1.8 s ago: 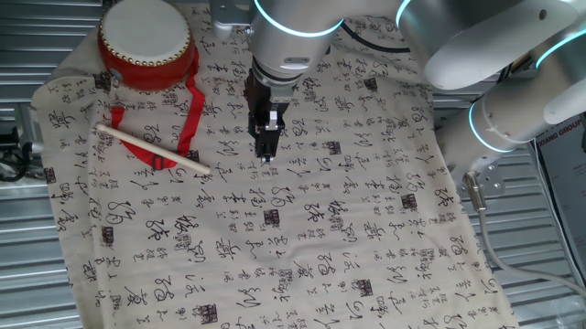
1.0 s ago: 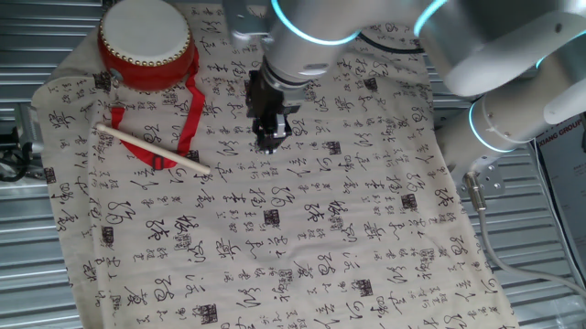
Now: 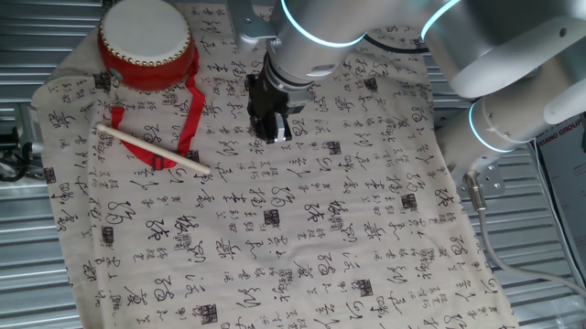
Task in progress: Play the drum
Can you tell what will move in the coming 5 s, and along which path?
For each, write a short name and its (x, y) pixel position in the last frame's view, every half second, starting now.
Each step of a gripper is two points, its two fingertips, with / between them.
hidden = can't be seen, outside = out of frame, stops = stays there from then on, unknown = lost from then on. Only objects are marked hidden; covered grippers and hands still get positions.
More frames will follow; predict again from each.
gripper: (255, 132)/(255, 132) (255, 132)/(255, 132) (255, 132)/(255, 132) (255, 132)/(255, 132) (255, 132)/(255, 132) (255, 132)/(255, 132) (243, 138)/(243, 138) (218, 154)/(218, 154) (212, 158)/(212, 158) (209, 150)/(209, 150) (213, 144)/(213, 144)

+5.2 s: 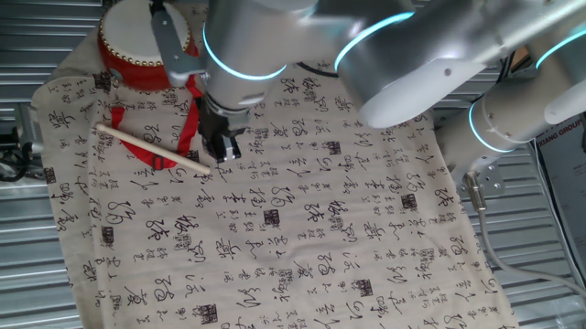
gripper: (209, 150)/(209, 150) (210, 148)/(210, 148) (211, 147)/(211, 147) (211, 147)/(211, 147) (210, 142)/(210, 142) (207, 129)/(207, 129) (194, 139)/(194, 139) (192, 142)/(192, 142) (184, 149)/(184, 149) (179, 152)/(179, 152) (176, 154)/(176, 154)

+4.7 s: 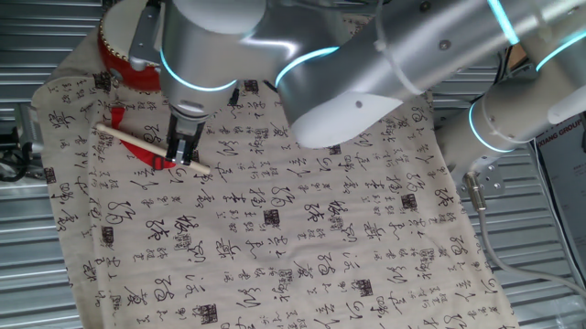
gripper: (178, 153)/(178, 153) (177, 154)/(177, 154) (177, 154)/(177, 154) (172, 157)/(172, 157) (172, 157)/(173, 156) (171, 166)/(175, 149) (172, 168)/(176, 151) (173, 169)/(177, 152) (173, 169)/(177, 152) (174, 169)/(178, 152) (176, 165)/(178, 156)

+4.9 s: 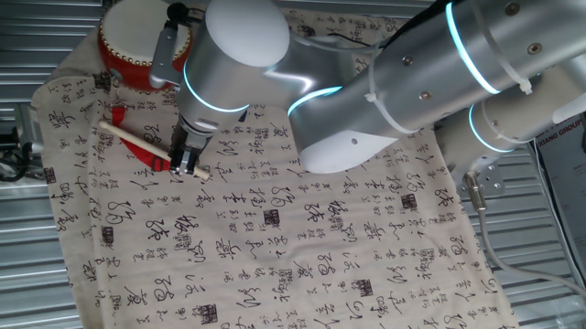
wooden drumstick: (155, 150) (154, 150) (154, 150) (153, 150) (152, 152) (150, 152) (148, 153) (147, 152) (145, 148) (143, 143) (140, 145)
gripper: (176, 165)/(178, 156) (175, 168)/(179, 152) (177, 169)/(181, 151) (178, 165)/(180, 155) (178, 164)/(180, 156) (179, 163)/(180, 157) (178, 162)/(180, 157) (177, 159)/(178, 153) (175, 158)/(176, 153) stops

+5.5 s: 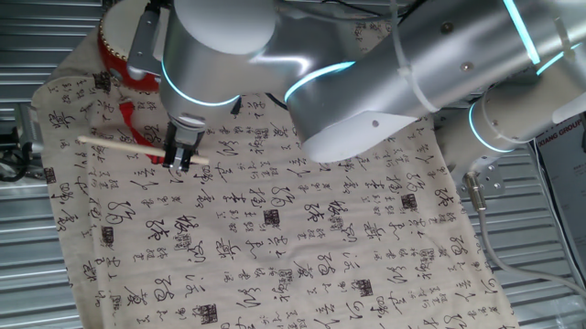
wooden drumstick: (144, 150) (144, 152) (145, 154) (146, 156) (147, 157) (145, 154) (145, 153) (162, 158) (186, 163) (205, 160) (223, 158)
gripper: (175, 158)/(176, 152) (175, 160)/(176, 154) (177, 162)/(177, 156) (177, 165)/(178, 159) (178, 162)/(179, 156) (176, 160)/(177, 154) (176, 158)/(177, 152) (193, 161)/(194, 155) (219, 169)/(219, 163) (242, 158)/(241, 152) (255, 156)/(254, 151)

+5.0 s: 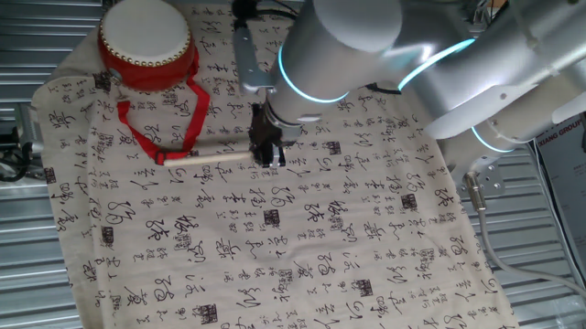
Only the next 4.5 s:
wooden drumstick: (223, 158) (226, 145) (229, 122) (236, 105) (243, 88) (252, 74) (250, 72) (250, 67) stops
gripper: (255, 156)/(254, 150) (257, 138)/(256, 132) (261, 118)/(261, 112) (272, 101)/(271, 96) (280, 80)/(278, 75) (280, 75)/(279, 69) (280, 70)/(279, 65) (281, 65)/(279, 60) stops

